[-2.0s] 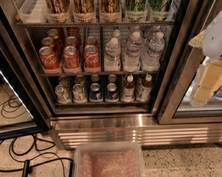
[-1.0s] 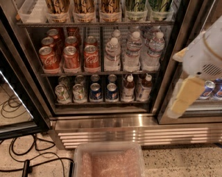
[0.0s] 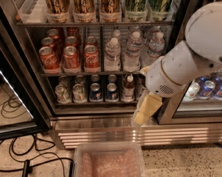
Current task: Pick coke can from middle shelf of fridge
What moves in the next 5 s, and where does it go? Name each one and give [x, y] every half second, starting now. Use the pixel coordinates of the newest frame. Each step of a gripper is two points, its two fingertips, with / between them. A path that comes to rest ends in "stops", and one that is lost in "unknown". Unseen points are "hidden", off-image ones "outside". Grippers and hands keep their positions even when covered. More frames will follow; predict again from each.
robot gripper with yellow fingers: [135, 127]/[140, 71] [117, 121]/[126, 68] [99, 115]/[112, 65] [87, 111]/[103, 63] [83, 111]/[102, 64] [64, 114]/[90, 71] [50, 111]/[82, 72] [49, 112]/[81, 73] [44, 115]/[78, 77] [38, 112]/[77, 80] [36, 107]/[79, 80]

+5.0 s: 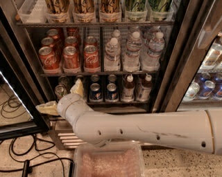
robot gripper with yellow fingers: [36, 107]/[79, 80] [44, 97]/[88, 74] [50, 91]/[91, 72] [56, 85]/[94, 71] [61, 79]/[90, 69] [63, 76]/[85, 68] [60, 77]/[87, 68] [57, 77]/[86, 67] [54, 76]/[84, 65] [53, 74]/[82, 64] [55, 72]/[81, 63]

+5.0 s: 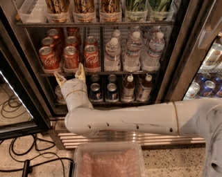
robot gripper with yellow fingers: [55, 72]/[81, 63] [54, 70]/[80, 61] [53, 67]/[80, 59] [53, 65]/[79, 57] [55, 62]/[80, 55] [56, 59]/[82, 53] [57, 59]/[82, 53] [59, 58]/[81, 53] [61, 57]/[80, 53] stops

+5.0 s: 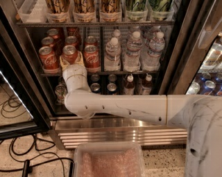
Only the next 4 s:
red Coca-Cola can: [71, 57] [71, 54] [70, 55] [71, 59] [74, 68] [82, 71] [88, 73] [91, 73] [94, 74]
red Coca-Cola can: [73, 48] [73, 48] hidden hidden [70, 58] stops
robot gripper with yellow fingers: [61, 56]/[80, 52] [61, 53]/[80, 49] [59, 54]/[79, 49] [59, 59]/[80, 53] [62, 68]/[83, 62] [70, 72]/[90, 64] [78, 73]/[97, 64] [81, 74]/[100, 64] [84, 75]/[103, 64]

